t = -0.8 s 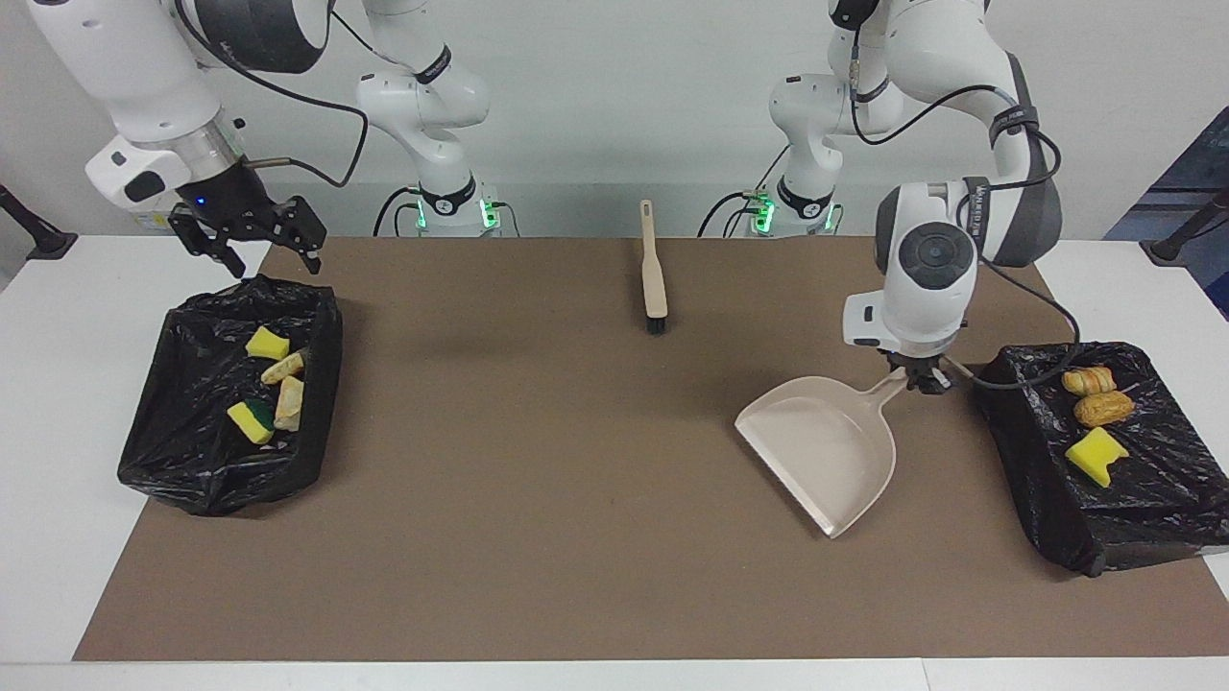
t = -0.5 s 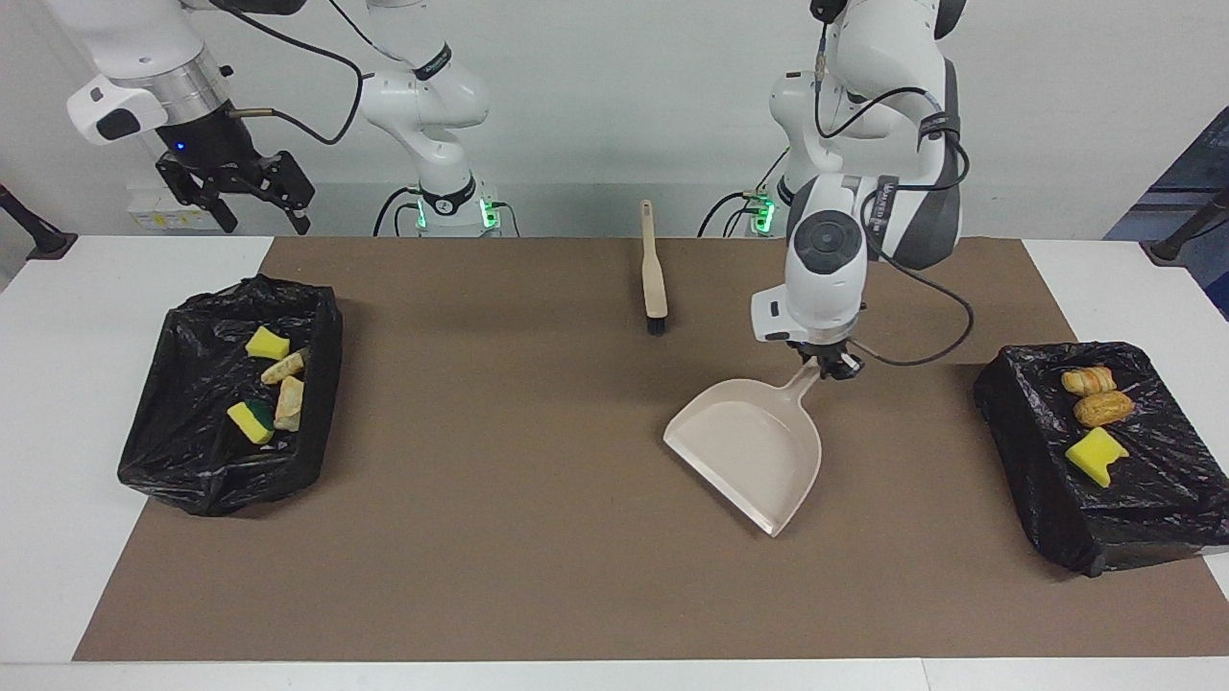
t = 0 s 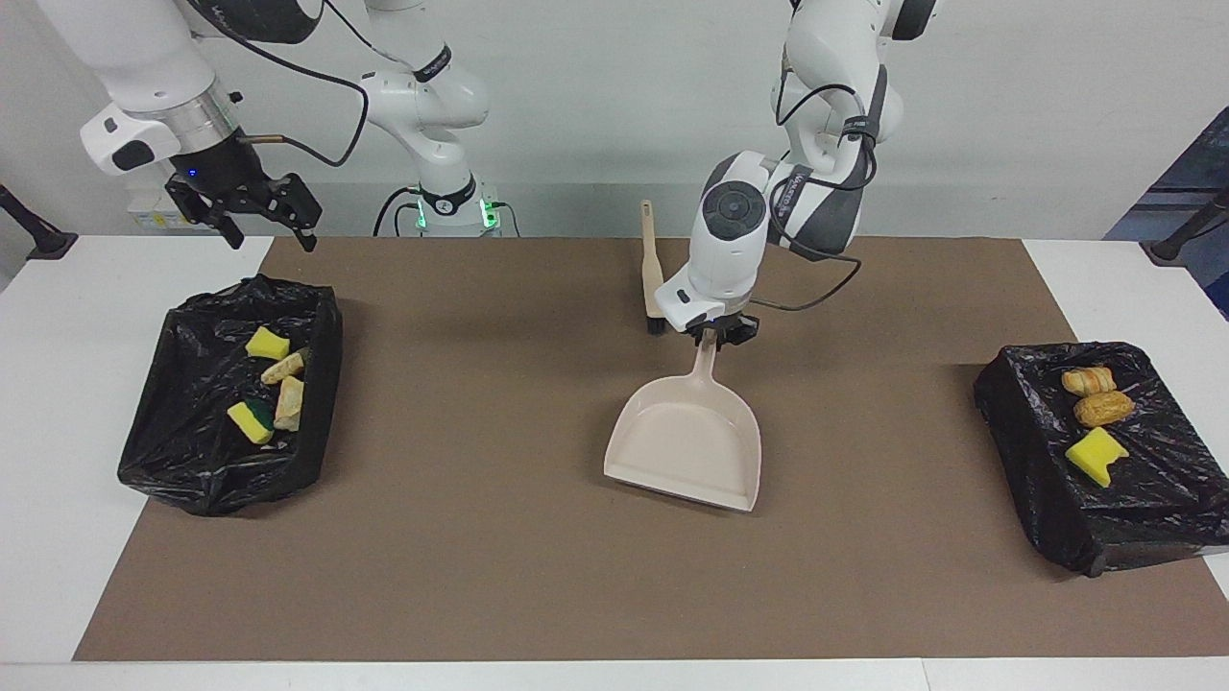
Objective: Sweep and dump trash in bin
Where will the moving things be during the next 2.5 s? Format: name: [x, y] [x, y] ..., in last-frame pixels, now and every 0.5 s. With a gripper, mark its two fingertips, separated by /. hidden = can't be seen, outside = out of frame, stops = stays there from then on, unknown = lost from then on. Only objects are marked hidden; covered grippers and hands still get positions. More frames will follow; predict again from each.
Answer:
robot's left gripper: [703, 344]/[720, 348] [664, 339]/[681, 339] [657, 342]/[697, 341] [761, 345]/[815, 346] [862, 293]/[920, 299] [935, 262]/[1002, 267]
robot's right gripper: [241, 243]/[308, 246] [244, 246]/[311, 249] [257, 252]/[324, 257] [270, 254]/[337, 258] stops

